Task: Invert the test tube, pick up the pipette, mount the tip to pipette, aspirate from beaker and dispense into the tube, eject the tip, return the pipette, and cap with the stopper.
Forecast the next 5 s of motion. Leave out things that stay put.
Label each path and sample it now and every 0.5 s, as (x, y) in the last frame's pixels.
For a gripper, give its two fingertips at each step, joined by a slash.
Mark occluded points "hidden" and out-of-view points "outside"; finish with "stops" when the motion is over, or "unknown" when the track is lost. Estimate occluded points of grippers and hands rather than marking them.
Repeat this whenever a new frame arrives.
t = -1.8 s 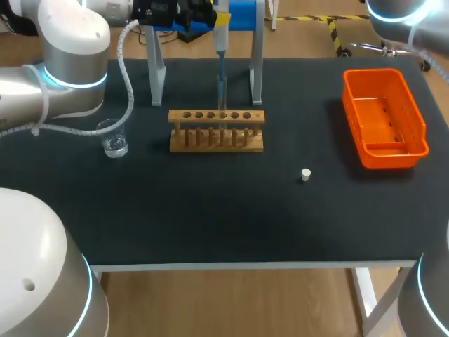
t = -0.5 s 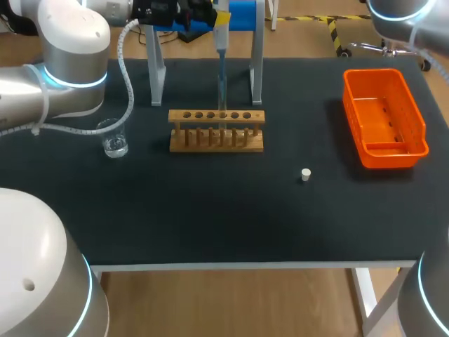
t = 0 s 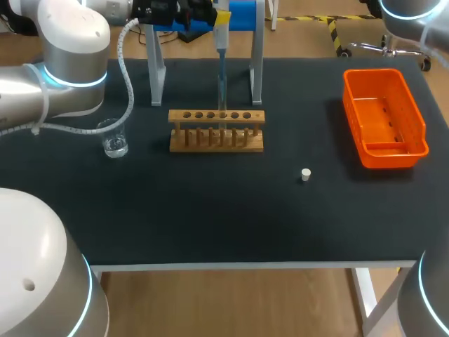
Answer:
robot's right gripper: outside outside (269, 30)/(265, 4) (263, 68)/(258, 42) (246, 94)/(240, 71) (232, 108)/(226, 86) (218, 115)/(215, 92) (215, 120)/(214, 96) (213, 118)/(213, 95) (210, 118)/(211, 96) (209, 118)/(210, 96)

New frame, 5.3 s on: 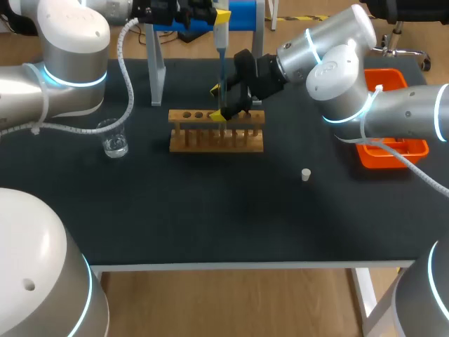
white and blue pipette: (222, 30) (222, 27) (222, 23) (220, 19) (222, 13) (224, 9) (225, 5) (218, 2) (199, 15) (193, 55) (207, 90)
robot's left gripper: (227, 8)/(230, 13) (227, 4)/(230, 10) outside/(230, 6) outside/(230, 1) outside outside outside outside outside (199, 29)/(204, 37) (212, 68)/(217, 75)

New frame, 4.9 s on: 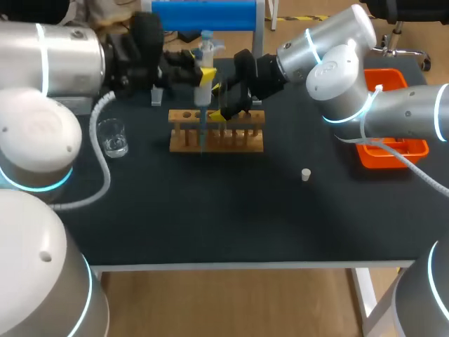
white and blue pipette: (204, 86) (219, 104) stops
robot's left gripper: (209, 61)/(214, 69) (224, 81)/(228, 89) (226, 83)/(229, 91) stops
robot's right gripper: (209, 118)/(209, 96) (209, 118)/(209, 96) (209, 118)/(209, 96) (209, 118)/(209, 96) (218, 117)/(217, 94) (245, 112)/(245, 88) (276, 117)/(271, 90) (277, 124)/(267, 95) (264, 123)/(255, 94) (256, 132)/(246, 103) (238, 130)/(230, 101)

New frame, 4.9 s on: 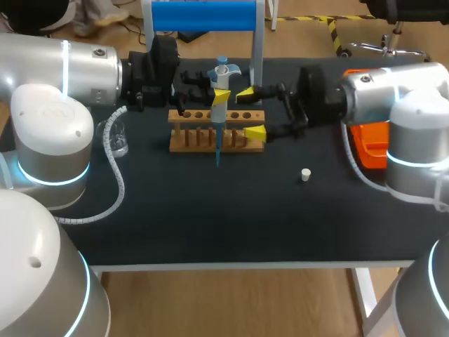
white and blue pipette: (220, 106) (220, 106) (220, 106) (220, 106) (220, 106) (220, 105) (224, 103) (235, 98) (269, 85) (299, 76) (327, 68)
robot's left gripper: (227, 84)/(229, 92) (227, 84)/(229, 92) (227, 84)/(229, 92) (227, 84)/(229, 92) (227, 84)/(229, 92) (226, 83)/(229, 91) (226, 83)/(230, 92) (223, 74)/(234, 103) stops
robot's right gripper: (242, 131)/(234, 101) (224, 124)/(218, 96) (211, 119)/(206, 91) (205, 117)/(201, 89) (203, 116)/(199, 90) (201, 108)/(200, 100) (201, 109)/(200, 101) (215, 103)/(214, 95) (249, 88)/(247, 81) (289, 77)/(287, 70) (316, 68)/(314, 61)

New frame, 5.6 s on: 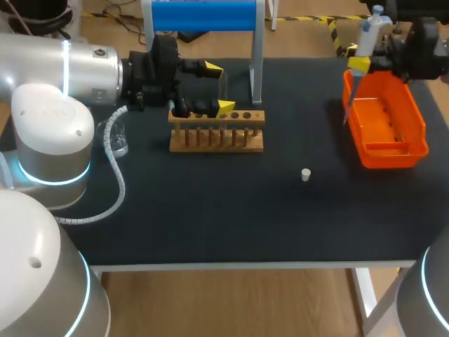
white and blue pipette: (361, 60) (384, 59) (398, 58) (407, 62) (408, 66) (408, 68) stops
robot's left gripper: (223, 73)/(234, 103) (223, 73)/(234, 103) (223, 73)/(234, 103) (223, 73)/(234, 103) (223, 73)/(234, 103) (223, 73)/(234, 103) (223, 73)/(234, 103) (223, 73)/(234, 103) (236, 69)/(250, 98) (276, 53)/(292, 82) (319, 42)/(335, 70)
robot's right gripper: (347, 60)/(345, 54) (371, 60)/(369, 53) (385, 58)/(383, 52) (397, 63)/(394, 57) (399, 67)/(395, 61) (398, 72)/(394, 66) stops

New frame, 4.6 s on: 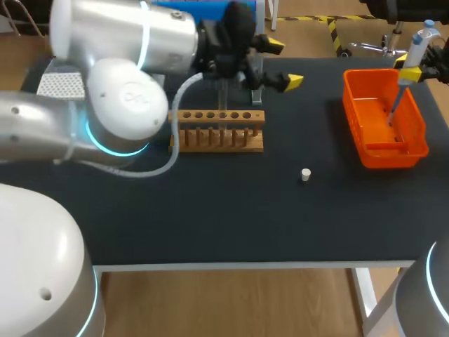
robot's left gripper: (284, 49)/(300, 78) (327, 41)/(343, 68) (352, 43)/(370, 69) (360, 53)/(365, 60) (363, 57)/(363, 57) (378, 41)/(378, 41) (397, 33)/(397, 33) (412, 28)/(412, 28) (420, 29)/(420, 29) stops

